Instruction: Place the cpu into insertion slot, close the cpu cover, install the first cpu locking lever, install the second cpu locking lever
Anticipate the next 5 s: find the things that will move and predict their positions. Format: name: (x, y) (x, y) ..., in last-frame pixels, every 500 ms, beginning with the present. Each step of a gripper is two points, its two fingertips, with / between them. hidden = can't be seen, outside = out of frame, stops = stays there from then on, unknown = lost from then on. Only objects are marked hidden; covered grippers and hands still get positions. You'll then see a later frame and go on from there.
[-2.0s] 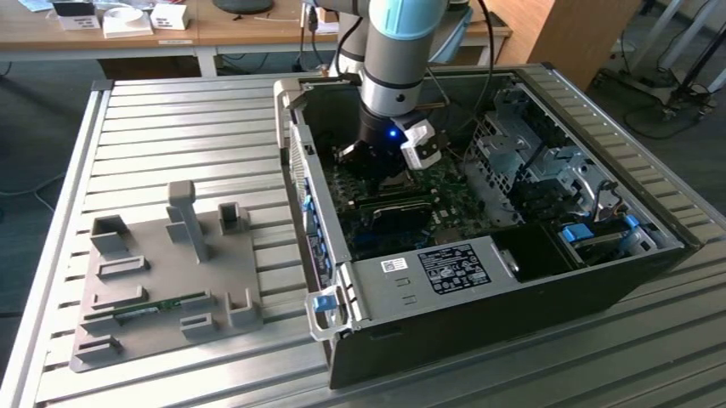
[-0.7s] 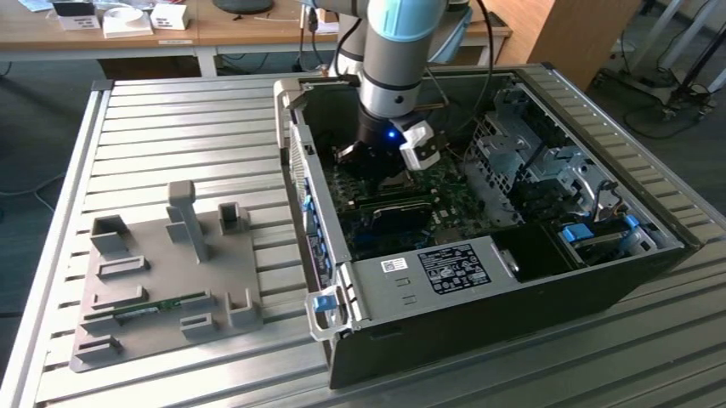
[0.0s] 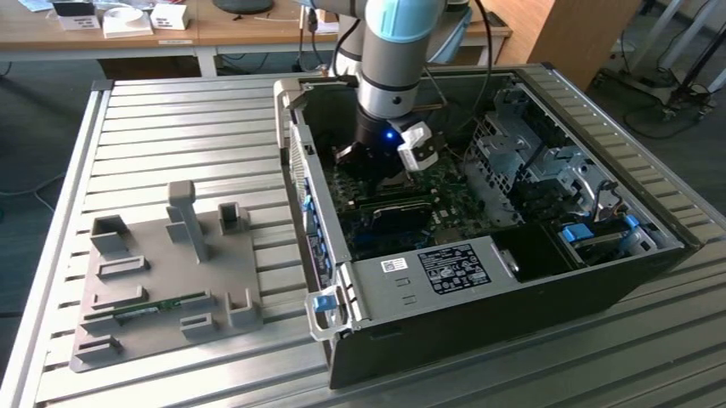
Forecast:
gripper: (373, 192)/(372, 192) (372, 193)/(371, 193) (372, 193)/(371, 193) (372, 192)/(371, 192) (373, 188)/(372, 188) (374, 182)/(373, 182) (374, 181)/(374, 181) (378, 180)/(377, 180) (389, 179)/(388, 179) (400, 177)/(400, 177) (401, 176)/(401, 176)

